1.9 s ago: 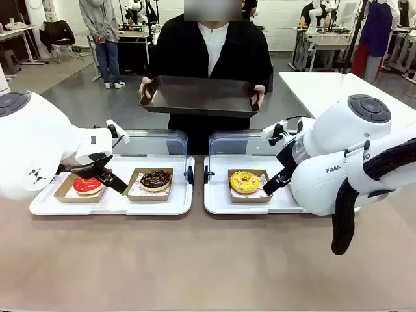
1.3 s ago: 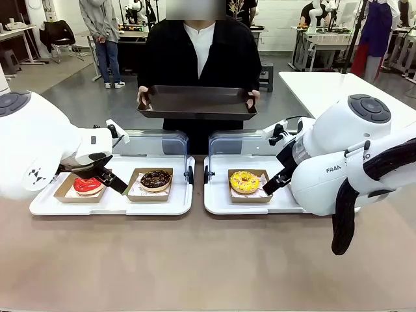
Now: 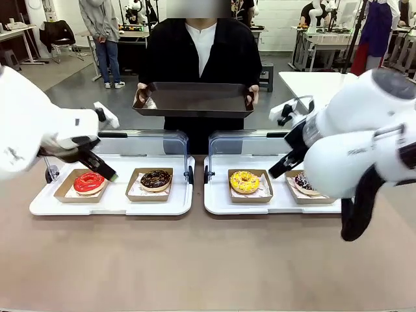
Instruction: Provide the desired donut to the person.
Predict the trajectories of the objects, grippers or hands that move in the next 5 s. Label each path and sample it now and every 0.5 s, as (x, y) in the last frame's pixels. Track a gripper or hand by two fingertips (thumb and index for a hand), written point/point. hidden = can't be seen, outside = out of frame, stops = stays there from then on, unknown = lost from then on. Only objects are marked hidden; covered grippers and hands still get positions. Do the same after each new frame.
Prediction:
dark serving tray with handles: (193, 100) (194, 100) (195, 99) (194, 99) (194, 99) (196, 99) (197, 98) (198, 97) (200, 97) (202, 97) (203, 98)
hand on the left: (146, 86)/(136, 101) (146, 86)/(136, 99) (146, 85)/(136, 97) (146, 86)/(136, 98) (146, 86)/(136, 98) (147, 85)/(137, 98) (148, 85)/(138, 98) (147, 78)/(137, 91) (142, 62)/(132, 71) (137, 46)/(127, 52) (143, 63)/(135, 73)
robot's left gripper: (113, 178)/(93, 163) (63, 143)/(45, 127) (56, 129)/(36, 113) (54, 110)/(41, 99) (36, 78)/(44, 76) (29, 69)/(39, 67) (19, 75)/(31, 70) (13, 87)/(25, 80) stops
robot's right gripper: (295, 160)/(272, 175) (347, 135)/(323, 153) (361, 132)/(337, 151) (357, 115)/(341, 127) (372, 73)/(390, 73) (371, 80)/(391, 79) (376, 87)/(393, 87) (372, 90)/(388, 91) stops

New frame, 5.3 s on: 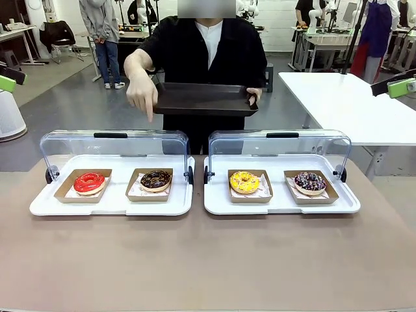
robot's left gripper: (14, 88)/(25, 81) (14, 88)/(25, 81) (14, 88)/(25, 81) (14, 88)/(25, 81) (43, 110)/(56, 93) (88, 153)/(102, 132) (110, 176)/(120, 156) (118, 185)/(126, 165) (118, 185)/(126, 166) (119, 190)/(128, 170) (129, 202)/(137, 183)

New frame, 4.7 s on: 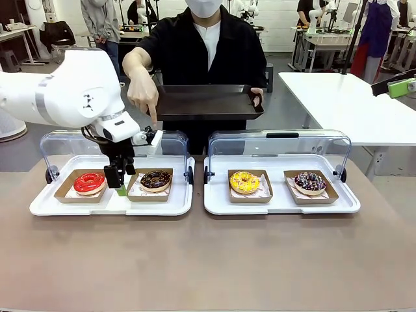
dark serving tray with handles: (205, 103) (206, 103) (206, 103) (207, 103) (207, 103) (207, 103) (207, 103) (207, 103) (206, 104) (205, 105) (204, 112)
chocolate donut in cardboard box: (150, 185) (150, 185) (150, 185) (150, 185) (151, 184) (152, 184) (151, 183) (148, 181) (138, 160) (128, 139) (129, 134)
hand on the left: (157, 104)/(155, 127) (157, 104)/(155, 127) (157, 104)/(155, 127) (157, 105)/(155, 127) (157, 105)/(155, 127) (157, 105)/(155, 127) (157, 105)/(155, 127) (156, 105)/(155, 127) (156, 97)/(152, 115) (156, 89)/(150, 104) (151, 96)/(144, 110)
hand on the right: (252, 90)/(257, 103) (252, 90)/(258, 103) (253, 90)/(258, 103) (254, 90)/(259, 103) (254, 90)/(259, 103) (254, 90)/(259, 103) (253, 90)/(259, 103) (254, 90)/(259, 103) (253, 90)/(258, 104) (252, 91)/(257, 105) (255, 97)/(261, 112)
robot's left gripper: (124, 195)/(133, 176) (129, 205)/(137, 186) (129, 206)/(135, 187) (131, 205)/(137, 186) (135, 201)/(136, 197) (136, 200)/(136, 199) (136, 199)/(136, 198) (131, 190)/(131, 190) (103, 171)/(103, 171) (100, 148)/(101, 147) (102, 140)/(102, 140)

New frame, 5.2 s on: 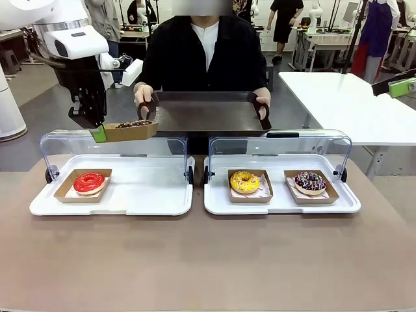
dark serving tray with handles: (203, 114) (201, 117) (201, 118) (197, 118) (193, 119) (191, 120) (190, 118) (190, 117) (190, 116) stops
chocolate donut in cardboard box: (129, 131) (129, 131) (129, 131) (143, 115) (156, 101) (166, 103) (164, 111) (164, 113) (163, 114) stops
hand on the left: (149, 99)/(142, 112) (144, 102)/(137, 112) (144, 103)/(137, 112) (141, 101)/(135, 113) (137, 100)/(131, 114) (133, 105)/(126, 116) (131, 103)/(125, 115) (131, 103)/(126, 115) (130, 102)/(125, 114) stops
hand on the right: (257, 99)/(263, 114) (257, 101)/(263, 117) (257, 101)/(263, 118) (256, 102)/(261, 118) (255, 104)/(259, 119) (254, 104)/(257, 120) (252, 100)/(256, 117) (251, 100)/(257, 116) (250, 101)/(256, 115) (248, 102)/(254, 116) (247, 102)/(253, 116)
robot's left gripper: (102, 141)/(102, 140) (102, 141)/(103, 140) (102, 140)/(103, 140) (107, 111)/(108, 111) (137, 108)/(137, 108) (146, 110)/(146, 110) (144, 119)/(144, 119) (145, 121)/(145, 121) (143, 124)/(149, 115) (142, 123)/(149, 112) (140, 122)/(149, 110)

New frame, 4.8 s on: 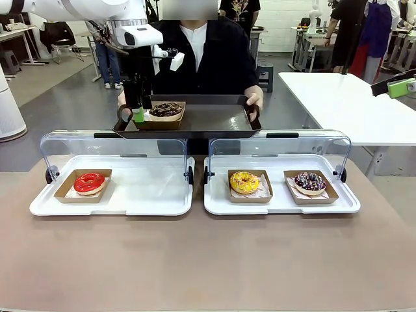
dark serving tray with handles: (187, 116) (186, 116) (183, 116) (183, 112) (189, 106) (198, 100) (201, 99) (204, 97) (205, 97) (203, 96) (199, 97)
chocolate donut in cardboard box: (160, 116) (159, 115) (155, 116) (155, 111) (163, 105) (173, 99) (177, 98) (179, 96) (180, 96) (177, 94) (173, 96)
hand on the left: (128, 102)/(123, 114) (126, 102)/(122, 114) (125, 102)/(118, 111) (127, 99)/(118, 108) (135, 93)/(127, 101) (145, 88)/(137, 96) (149, 85)/(141, 93) (111, 91)/(102, 103) (83, 106)/(74, 125) (81, 106)/(74, 125) (78, 108)/(71, 128)
hand on the right: (248, 103)/(254, 116) (246, 102)/(252, 116) (243, 103)/(249, 116) (242, 98)/(249, 112) (243, 91)/(251, 105) (245, 87)/(253, 101) (248, 87)/(254, 100) (251, 85)/(257, 99) (252, 83)/(259, 97) (252, 81)/(259, 96) (247, 82)/(254, 96)
robot's left gripper: (141, 122)/(149, 111) (139, 121)/(148, 109) (99, 110)/(110, 98) (49, 108)/(60, 97) (35, 107)/(49, 98) (19, 115)/(36, 102) (13, 117)/(29, 103) stops

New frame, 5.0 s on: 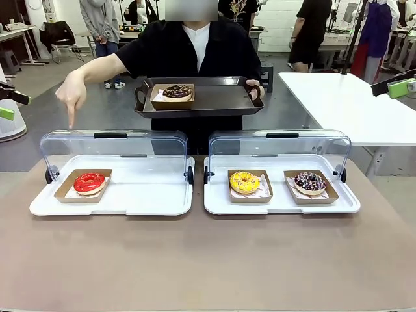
hand on the left: (78, 108)/(71, 128) (77, 107)/(71, 127) (80, 106)/(75, 125) (84, 105)/(78, 125) (85, 106)/(81, 126) (85, 107)/(81, 127) (86, 108)/(81, 129) (88, 107)/(83, 128) (87, 105)/(82, 125) stops
robot's left gripper: (14, 117)/(30, 102) (14, 117)/(30, 102) (14, 117)/(30, 102) outside/(25, 105) (28, 165)/(54, 145) (39, 181)/(57, 161) (42, 187)/(60, 167) (42, 187)/(60, 167) (50, 196)/(64, 175) (52, 204)/(65, 183) (54, 206)/(67, 185)

